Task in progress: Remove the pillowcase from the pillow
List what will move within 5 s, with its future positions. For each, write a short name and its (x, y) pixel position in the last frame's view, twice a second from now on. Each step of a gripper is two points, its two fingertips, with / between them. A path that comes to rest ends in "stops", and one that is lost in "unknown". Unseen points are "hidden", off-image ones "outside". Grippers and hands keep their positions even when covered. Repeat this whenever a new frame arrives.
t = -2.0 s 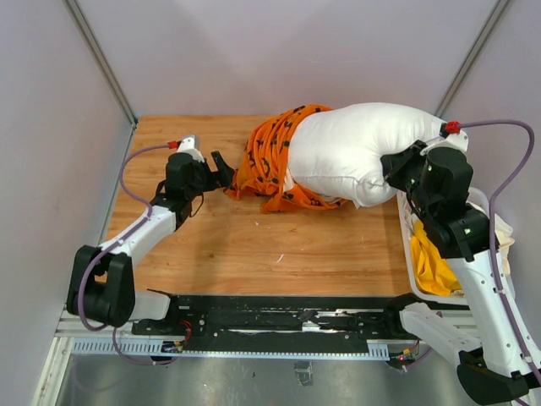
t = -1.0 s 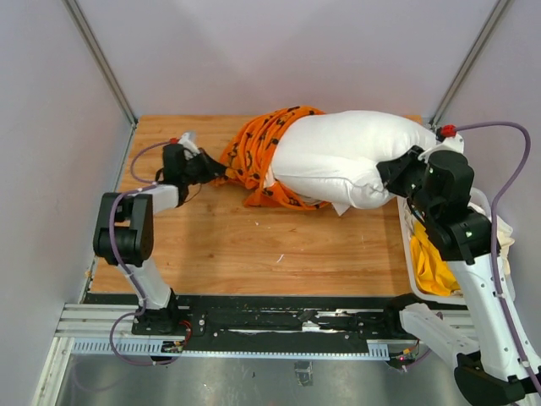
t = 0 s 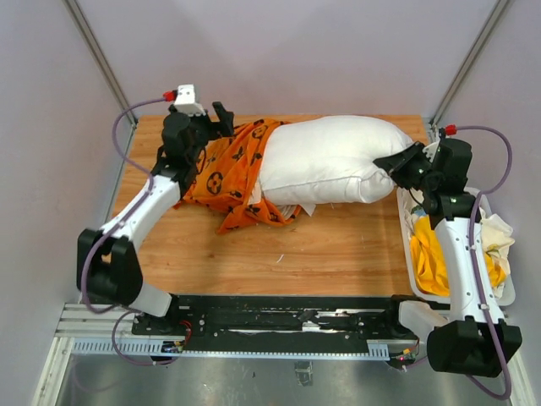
white pillow: (320, 162) (313, 167) (294, 177) (300, 177) (299, 177) (311, 174) (318, 172) (315, 173) (308, 175) stops
orange patterned pillowcase: (232, 175) (226, 186) (197, 205) (204, 209) (203, 210) (213, 206) (219, 203) (215, 204) (210, 210) (211, 215) (214, 209)
robot's left gripper: (205, 115)/(233, 113) (232, 140)/(232, 140) (168, 163)/(171, 161) (173, 99)/(205, 96) (223, 146)/(241, 147) (188, 152)/(188, 152) (212, 119)/(236, 119) (235, 158)/(240, 158) (190, 164)/(191, 164) (190, 152)/(216, 151) (297, 178)/(318, 213)
robot's right gripper: (376, 162)/(377, 163) (374, 164)/(375, 166) (368, 175)/(369, 176) (368, 171)/(369, 172) (367, 171)/(368, 172) (382, 170)/(383, 171) (382, 168)/(383, 169) (381, 170)/(383, 171) (378, 172)/(379, 173) (382, 171)/(383, 172) (373, 168)/(375, 169)

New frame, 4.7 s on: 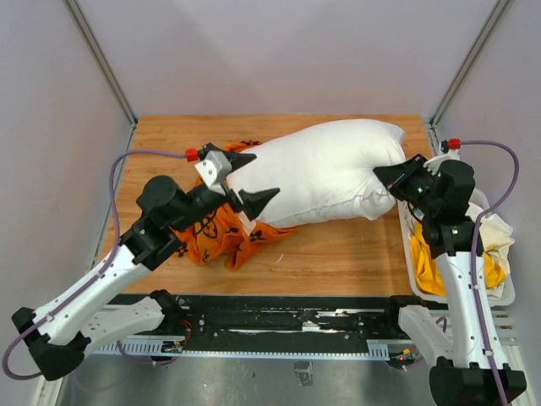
white pillow: (309, 175) (306, 172) (323, 155) (326, 132) (279, 92) (287, 85) (278, 84) (255, 82) (233, 80) (215, 78) (226, 80)
orange patterned pillowcase: (217, 213) (211, 205) (235, 167) (257, 137) (266, 150) (260, 167) (254, 183) (236, 181) (218, 179) (202, 177) (204, 179)
robot's left gripper: (256, 155)/(279, 184) (322, 199)/(336, 231) (319, 173)/(341, 194) (310, 137)/(311, 138) (245, 79)/(247, 79) (252, 74)/(253, 74) (246, 69)/(247, 69) (205, 67)/(206, 67) (200, 55)/(201, 55) (188, 56)/(190, 56) (203, 61)/(204, 60)
robot's right gripper: (377, 169)/(379, 170) (371, 167)/(372, 168) (371, 166)/(372, 167) (362, 154)/(384, 165) (371, 154)/(394, 163) (332, 159)/(353, 168) (314, 152)/(316, 152) (328, 170)/(329, 170) (326, 154)/(345, 165) (281, 167)/(309, 163) (235, 176)/(260, 162)

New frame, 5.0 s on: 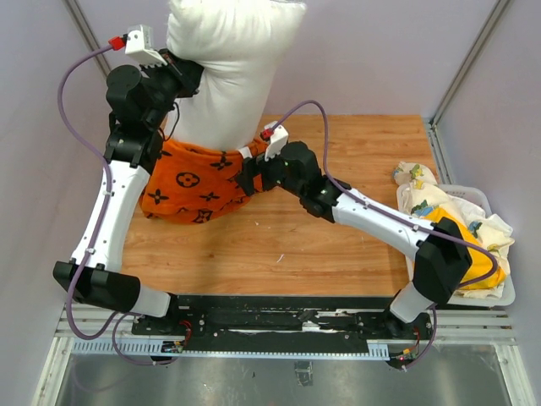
white pillow: (226, 79) (232, 82) (229, 87) (227, 87) (229, 89) (233, 92) (236, 95) (238, 95) (234, 104) (216, 122) (182, 120)
orange patterned pillowcase: (204, 179) (202, 180) (207, 190) (227, 195) (247, 199) (267, 203) (286, 207) (290, 204) (290, 203) (286, 211) (280, 225)
robot's left gripper: (202, 60)/(203, 60) (213, 61)/(214, 61) (210, 62)/(212, 62) (207, 64)/(208, 64) (210, 72)/(212, 71) (215, 74)/(216, 74) (218, 74)/(219, 73) (218, 74)/(219, 74) (209, 79)/(211, 78) (182, 78)/(184, 78) (146, 65)/(148, 65)
robot's right gripper: (236, 177)/(261, 163) (225, 165)/(231, 161) (235, 208)/(236, 208) (269, 193)/(269, 192) (338, 155)/(339, 155) (327, 158)/(345, 159) (279, 169)/(308, 158) (250, 192)/(277, 176) (295, 205)/(296, 204) (309, 233)/(310, 233) (328, 230)/(329, 230)

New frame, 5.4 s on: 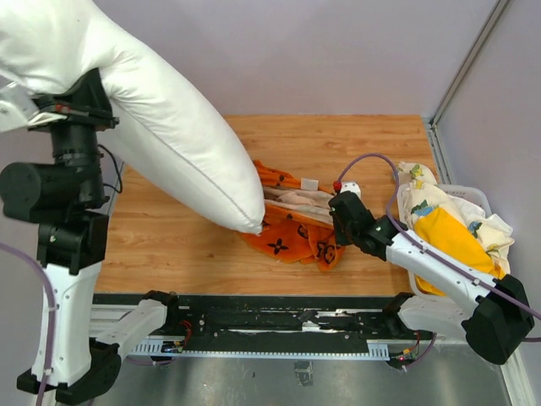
white pillow: (131, 103) (148, 135) (163, 156) (178, 156) (189, 145) (180, 141) (165, 143) (147, 174) (143, 189) (130, 193) (121, 186)
robot's left gripper: (90, 63)/(92, 63) (74, 44)/(77, 43) (187, 126)/(188, 126) (188, 124)/(190, 125) (185, 117)/(187, 118) (186, 115)/(188, 115) (155, 105)/(157, 105) (143, 130)/(145, 130) (130, 151)/(132, 150) (97, 139)/(98, 138) (110, 130)/(111, 130)
robot's right gripper: (340, 233)/(341, 232) (340, 232)/(341, 232) (339, 233)/(342, 233) (324, 188)/(358, 185) (256, 185)/(283, 177) (197, 173)/(207, 167) (183, 168)/(183, 167) (176, 186)/(176, 187) (177, 186)/(177, 187) (186, 176)/(197, 195) (199, 159)/(210, 175)

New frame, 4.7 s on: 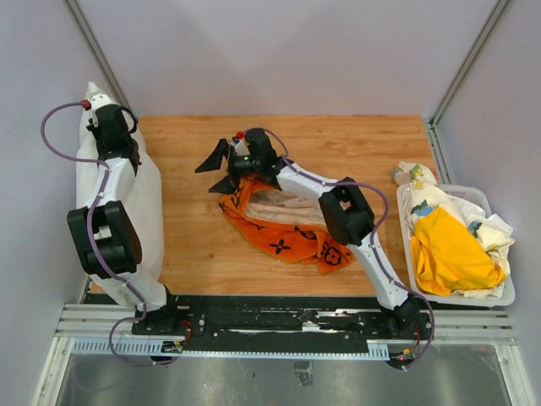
white pillow: (119, 193) (122, 179) (118, 176) (112, 175) (100, 178) stops
orange patterned pillowcase: (285, 216) (285, 216) (285, 216) (285, 216) (285, 216) (285, 216) (285, 216) (285, 210) (283, 180) (272, 215) (272, 215)
robot's left gripper: (101, 139)/(102, 138) (121, 120)/(123, 120) (122, 121)/(124, 120) (87, 103)/(118, 91) (159, 127)/(185, 123) (217, 145)/(242, 146) (239, 169)/(260, 168) (251, 157)/(251, 157) (215, 154)/(218, 154) (189, 193)/(212, 185) (216, 203)/(242, 202)
robot's right gripper: (196, 173)/(208, 191) (203, 163)/(215, 179) (216, 169)/(227, 186) (220, 165)/(230, 182) (229, 161)/(243, 173) (309, 188)/(333, 196) (341, 214)/(362, 226) (340, 197)/(340, 198) (335, 186)/(336, 186) (317, 221)/(340, 215) (329, 215)/(351, 224)

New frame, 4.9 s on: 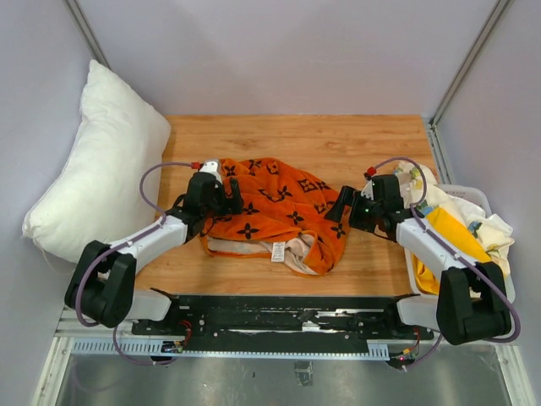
orange patterned pillowcase: (272, 215) (272, 215) (272, 215) (274, 216) (277, 216) (278, 216) (278, 216) (277, 215) (273, 208) (277, 133) (275, 123)
robot's left gripper: (216, 202)/(242, 201) (199, 197)/(225, 193) (188, 213)/(213, 206) (186, 213)/(210, 204) (199, 203)/(220, 197) (214, 197)/(224, 193) (216, 187)/(216, 187) (220, 189)/(220, 189) (220, 164)/(220, 164) (171, 43)/(171, 43) (52, 26)/(53, 26)
robot's right gripper: (326, 216)/(349, 224) (340, 217)/(355, 226) (336, 216)/(343, 222) (347, 222)/(349, 224) (358, 217)/(358, 218) (356, 219)/(357, 219) (355, 220)/(356, 221) (355, 218)/(355, 219) (344, 189)/(344, 189) (368, 89)/(369, 89) (485, 64)/(486, 63)

